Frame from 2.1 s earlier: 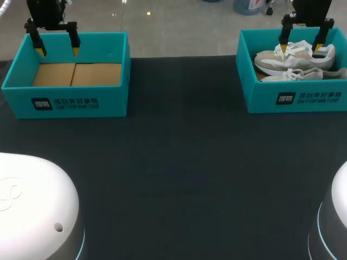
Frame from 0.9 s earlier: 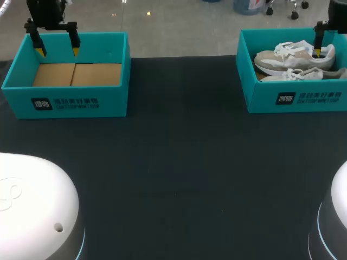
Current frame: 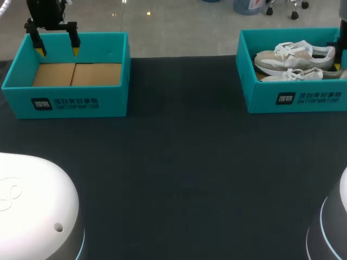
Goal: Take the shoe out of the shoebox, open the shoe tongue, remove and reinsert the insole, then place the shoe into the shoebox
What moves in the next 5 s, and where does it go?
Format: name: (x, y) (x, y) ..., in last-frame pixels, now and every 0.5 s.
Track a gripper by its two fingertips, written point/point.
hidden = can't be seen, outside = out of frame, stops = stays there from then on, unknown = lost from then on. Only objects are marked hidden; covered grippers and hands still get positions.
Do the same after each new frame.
white sneaker: (304, 84) (304, 84) (304, 84) (304, 79) (307, 61) (302, 49) (289, 51) (275, 61) (263, 69) (257, 75) (235, 96)
right gripper: (338, 71)/(346, 72) (336, 79)/(346, 80) (335, 85)/(346, 86) (340, 81)/(346, 81) (346, 60)/(346, 61) (344, 42)/(346, 43) (333, 44)/(342, 45) (321, 54)/(331, 57) (310, 63)/(321, 65) (305, 68)/(316, 71) (285, 88)/(297, 91)

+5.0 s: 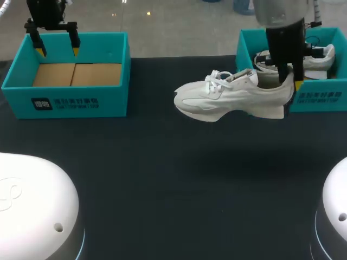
white sneaker: (235, 96) (221, 117) (208, 139) (197, 156) stops
right gripper: (285, 88)/(297, 91) (269, 110)/(281, 112) (253, 131)/(264, 134) (240, 149)/(251, 151) (238, 153)/(249, 156) (233, 148)/(251, 145) (227, 141)/(253, 131) (224, 136)/(255, 120) (234, 139)/(254, 118) (244, 142)/(253, 116) (252, 145)/(253, 115)

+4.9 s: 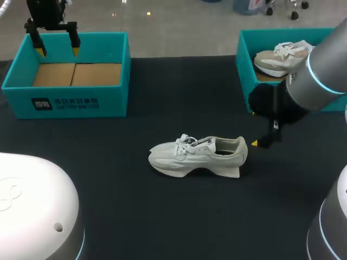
left gripper: (44, 57)/(75, 56) (44, 57)/(75, 56) (44, 57)/(75, 56) (44, 57)/(75, 56) (44, 57)/(75, 56) (44, 57)/(75, 56) (45, 57)/(76, 56) (47, 57)/(78, 57) (48, 58)/(80, 57) (66, 67)/(99, 67) (97, 90)/(131, 91)
right gripper: (252, 144)/(253, 114) (253, 146)/(254, 117) (256, 152)/(256, 123) (250, 162)/(249, 134) (239, 166)/(239, 138) (232, 171)/(232, 143) (228, 173)/(229, 147) (227, 173)/(228, 148) stops

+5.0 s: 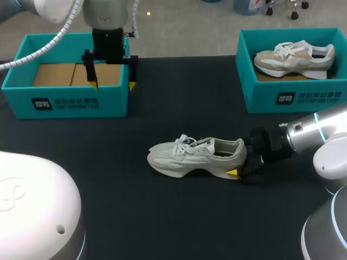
left gripper: (97, 90)/(131, 91) (130, 103)/(163, 106) (154, 115)/(187, 120) (179, 126)/(211, 134) (185, 136)/(214, 144) (187, 143)/(212, 149) (181, 147)/(200, 151) (171, 149)/(182, 151) (160, 151)/(164, 151) (154, 157)/(162, 157) (150, 147)/(178, 149)

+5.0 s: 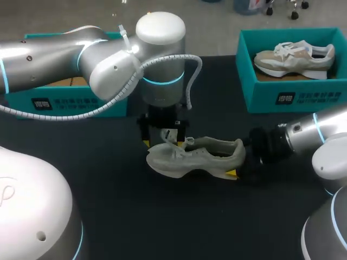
left gripper: (150, 147)/(178, 149) (155, 130)/(182, 142) (175, 108)/(195, 129) (193, 106)/(200, 126) (203, 110)/(206, 130) (209, 118)/(211, 138) (213, 127)/(214, 147) (213, 139)/(214, 158) (214, 153)/(215, 164) (214, 156)/(214, 166) (214, 156)/(214, 167)

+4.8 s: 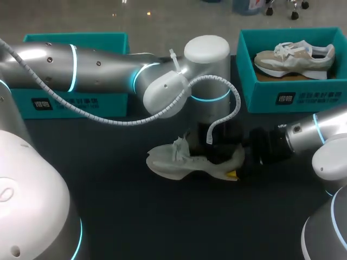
blue and black insole: hidden hidden hidden (197, 158) (200, 153) (204, 149) (207, 150) (208, 150) (210, 149) (213, 146) (220, 132)
left gripper: (214, 157)/(214, 167) (214, 155)/(214, 166) (213, 152)/(213, 164) (212, 149)/(211, 159) (213, 143)/(212, 149) (217, 139)/(217, 145) (219, 139)/(217, 149) (221, 140)/(218, 152) (223, 141)/(220, 151) (224, 136)/(224, 143) (230, 117)/(233, 125)

